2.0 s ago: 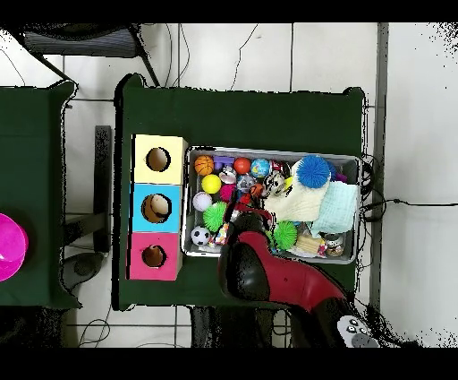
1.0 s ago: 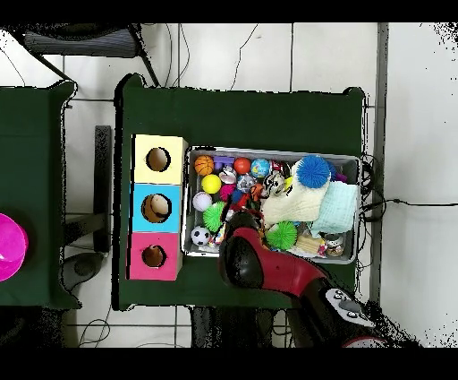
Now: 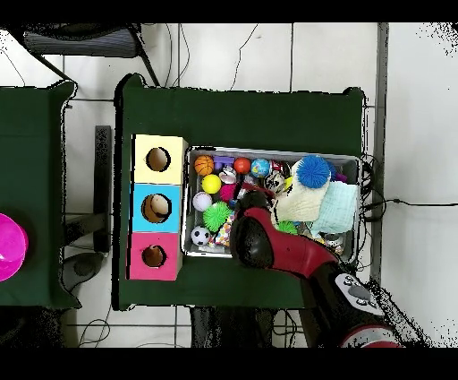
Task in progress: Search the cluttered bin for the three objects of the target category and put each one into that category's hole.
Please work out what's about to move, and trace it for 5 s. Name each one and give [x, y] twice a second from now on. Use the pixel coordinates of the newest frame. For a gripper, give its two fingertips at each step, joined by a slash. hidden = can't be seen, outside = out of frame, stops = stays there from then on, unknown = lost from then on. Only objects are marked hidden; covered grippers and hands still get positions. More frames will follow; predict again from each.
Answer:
gripper: [249, 173]/[262, 177] [254, 168]/[267, 172] [256, 169]/[269, 173] [261, 174]/[274, 178] [262, 177]/[275, 181] [260, 180]/[273, 184] [259, 183]/[272, 187] [256, 185]/[269, 189] [252, 187]/[265, 191] [249, 191]/[262, 195] [245, 194]/[258, 198]

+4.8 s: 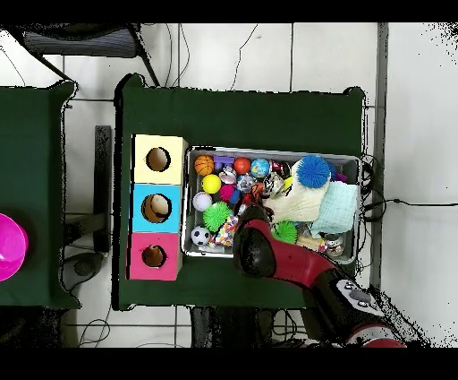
gripper: [247, 194]/[260, 198] [243, 192]/[256, 195] [247, 183]/[260, 187] [248, 182]/[261, 185] [254, 186]/[267, 189] [257, 190]/[270, 194] [256, 193]/[269, 196] [255, 191]/[268, 195] [250, 188]/[262, 192] [253, 189]/[255, 190] [246, 188]/[246, 188]

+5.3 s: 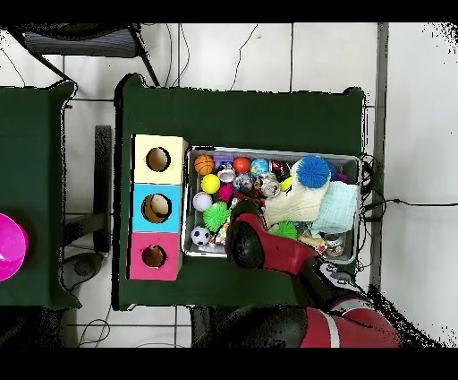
gripper: [246, 188]/[246, 188] [239, 187]/[252, 191] [243, 186]/[255, 189] [249, 184]/[262, 188] [249, 186]/[262, 190] [246, 190]/[258, 194] [246, 189]/[258, 192] [249, 184]/[262, 187] [251, 181]/[264, 185] [245, 190]/[257, 193] [240, 194]/[253, 197]

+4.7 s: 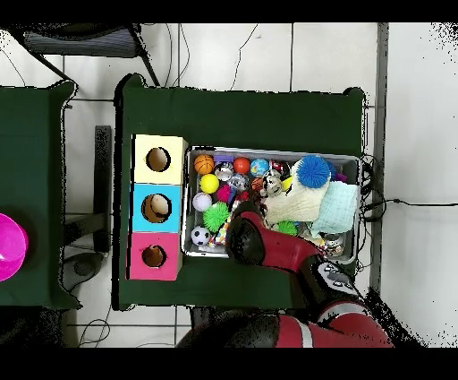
orange striped toy tiger: [258, 186] [258, 186] [258, 185] [258, 184] [258, 184] [258, 184] [257, 185] [257, 186] [252, 188] [247, 190] [244, 191]
striped animal-face ball: [271, 184] [271, 184] [274, 182] [289, 173] [285, 167] stops
gripper: [242, 193]/[255, 197] [241, 192]/[253, 195] [249, 181]/[262, 185] [267, 172]/[280, 177] [270, 173]/[283, 178] [270, 174]/[282, 179] [264, 176]/[277, 181] [260, 179]/[272, 184] [251, 183]/[263, 188] [252, 184]/[254, 184] [251, 183]/[251, 183]

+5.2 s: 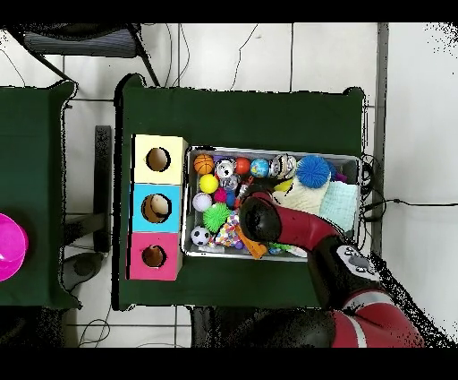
orange striped toy tiger: [243, 191] [246, 193] [239, 202] [209, 222] [176, 241] [161, 250] [157, 252] [155, 254] stops
gripper: [251, 182]/[252, 182] [257, 189]/[258, 189] [247, 202]/[248, 202] [214, 220]/[215, 220] [188, 235]/[189, 236] [170, 247]/[171, 247] [169, 248]/[170, 248] [165, 254]/[166, 255] [155, 259]/[156, 259] [154, 257]/[166, 262] [158, 258]/[171, 264]

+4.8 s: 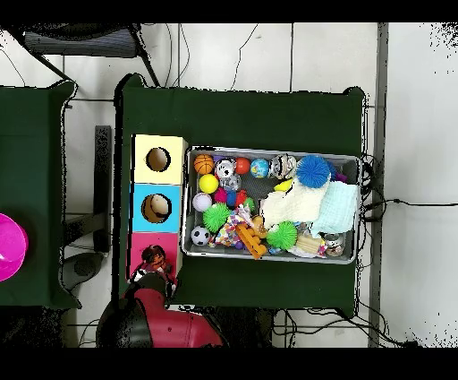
gripper: [157, 258]/[170, 264] [158, 258]/[172, 264] [161, 251]/[174, 258] [171, 232]/[184, 239] [170, 228]/[183, 235] [168, 240]/[168, 240] [166, 242]/[166, 242] [168, 247]/[168, 247] [166, 251]/[166, 251] [164, 262]/[164, 262] [166, 268]/[166, 268]

